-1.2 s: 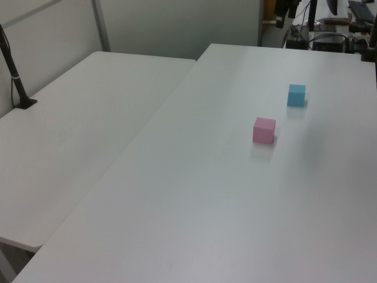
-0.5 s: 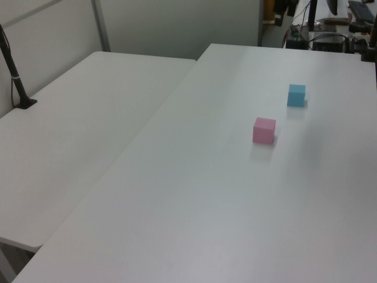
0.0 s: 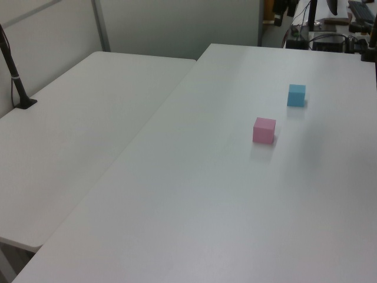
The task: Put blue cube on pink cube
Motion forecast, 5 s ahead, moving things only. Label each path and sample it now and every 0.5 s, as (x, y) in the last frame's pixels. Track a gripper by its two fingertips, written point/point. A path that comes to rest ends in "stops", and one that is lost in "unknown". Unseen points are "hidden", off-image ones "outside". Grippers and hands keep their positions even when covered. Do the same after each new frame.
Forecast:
gripper: (290, 16)/(278, 26) (291, 14)/(279, 24) (294, 12)/(282, 22) (296, 12)/(284, 22) (295, 16)/(280, 25) (293, 18)/(279, 27) (298, 25)/(290, 37) (299, 57)/(295, 70) (300, 74)/(296, 87) (298, 84)/(294, 97) (303, 80)/(298, 93)

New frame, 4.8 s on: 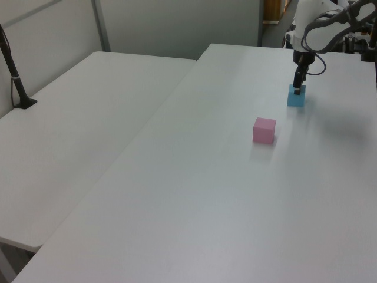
blue cube: (296, 96) (297, 95) (295, 86) (289, 69) (279, 53) (266, 68) (263, 98) (266, 109) (268, 112) (268, 115) (269, 116)
gripper: (303, 81)/(298, 93) (301, 86)/(297, 98) (300, 80)/(296, 89) (294, 58)/(289, 64) (284, 48)/(279, 54) (272, 62)/(265, 68) (267, 93)/(262, 102) (270, 106)/(266, 115) (271, 107)/(268, 117) (272, 103)/(267, 117) (279, 59)/(269, 72)

